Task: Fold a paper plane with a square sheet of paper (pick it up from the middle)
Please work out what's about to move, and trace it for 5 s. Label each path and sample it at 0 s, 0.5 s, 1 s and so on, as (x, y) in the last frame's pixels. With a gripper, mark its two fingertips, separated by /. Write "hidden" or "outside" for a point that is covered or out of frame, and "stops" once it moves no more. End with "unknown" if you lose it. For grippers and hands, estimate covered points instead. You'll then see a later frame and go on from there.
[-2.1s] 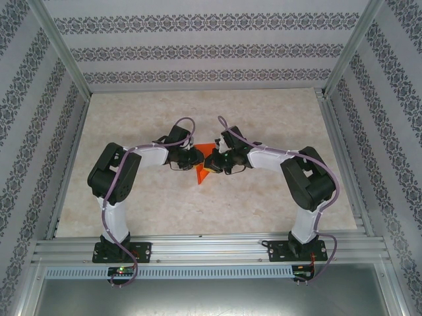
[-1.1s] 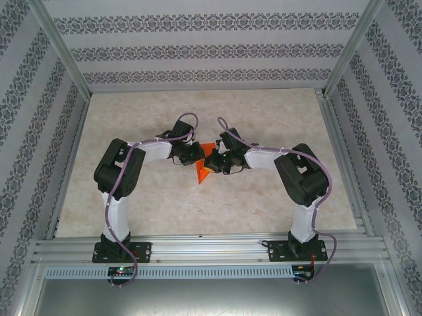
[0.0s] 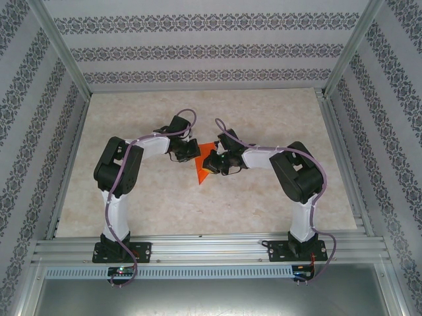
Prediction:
robot's left gripper: (198, 156)/(199, 156) (198, 156)/(199, 156) (198, 156)/(199, 156) (198, 156)/(199, 156) (198, 156)/(200, 156) (189, 151)/(192, 149) (193, 160)/(193, 160) (199, 164)/(199, 164) (198, 167)/(198, 167) stops

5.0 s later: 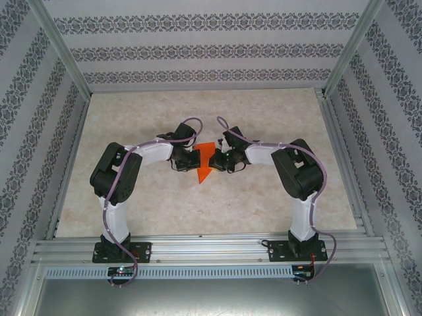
robot's left gripper: (198, 168)/(198, 168) (197, 168)/(198, 168) (197, 168)/(198, 168) (197, 168)/(198, 168) (197, 168)/(198, 168) (197, 168)/(198, 168) (198, 168)/(198, 168) (198, 167)/(198, 167) (202, 166)/(205, 166) (208, 174)/(208, 173) (206, 175)/(206, 174)
robot's right gripper: (210, 167)/(210, 167) (220, 158)/(220, 158) (210, 163)/(210, 163) (228, 151)/(228, 151) (202, 173)/(202, 173) (203, 178)/(203, 178) (210, 166)/(210, 166) stops

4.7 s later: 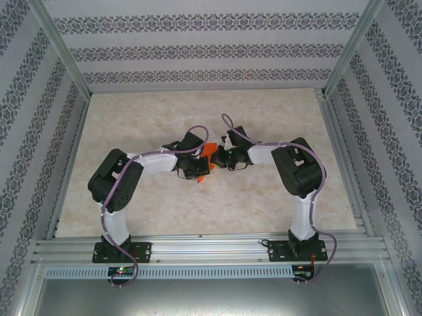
robot's left gripper: (207, 174)/(208, 174) (205, 175)/(206, 175) (203, 177)/(203, 177) (196, 185)/(196, 185) (204, 173)/(204, 173) (202, 175)/(202, 175) (202, 170)/(204, 170) (200, 166)/(200, 166) (199, 166)/(199, 166) (192, 167)/(202, 165) (189, 169)/(208, 170)
robot's right gripper: (210, 163)/(210, 163) (211, 163)/(211, 163) (212, 163)/(212, 163) (212, 163)/(212, 163) (211, 163)/(211, 163) (215, 164)/(215, 164) (220, 157)/(224, 160) (218, 163)/(222, 166) (214, 162)/(217, 164) (213, 161)/(213, 161) (218, 161)/(218, 161)

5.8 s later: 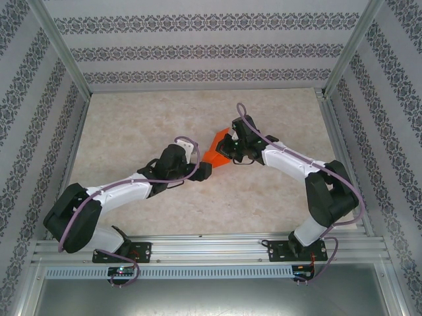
orange folded paper: (218, 151) (218, 155) (218, 160) (218, 163) stops
robot's left gripper: (191, 161)/(210, 166) (196, 165)/(212, 174) (204, 169)/(212, 178) (208, 170)/(212, 175) (211, 173)/(213, 175) (214, 174)/(216, 175) (213, 175)/(215, 175) (211, 175)/(212, 175) (210, 174)/(214, 174) (204, 169)/(210, 168) (213, 166)/(216, 166)
robot's right gripper: (217, 150)/(217, 150) (218, 161)/(218, 161) (219, 162)/(219, 162) (219, 163)/(220, 164) (221, 155)/(228, 163) (226, 157)/(233, 164) (220, 160)/(225, 164) (217, 163)/(223, 166) stops

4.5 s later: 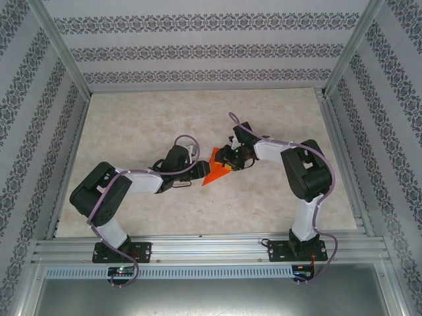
robot's left gripper: (204, 170)/(210, 168) (213, 166)/(216, 166) (212, 171)/(214, 171) stops
robot's right gripper: (217, 162)/(224, 166) (217, 162)/(224, 167) (217, 162)/(224, 167) (217, 163)/(225, 168) (218, 164)/(225, 168) (219, 165)/(225, 168) (219, 165)/(225, 168) (219, 165)/(225, 168) (219, 163)/(225, 166) (215, 157)/(215, 157) (214, 166)/(214, 166)

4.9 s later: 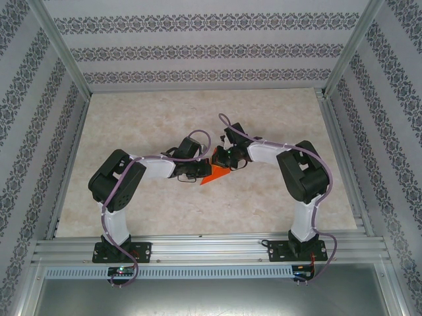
robot's right gripper: (213, 164)/(213, 164) (223, 162)/(223, 162) (232, 151)/(232, 151) (218, 161)/(218, 161) (245, 145)/(245, 145) (217, 159)/(217, 159) (219, 163)/(219, 163) stops

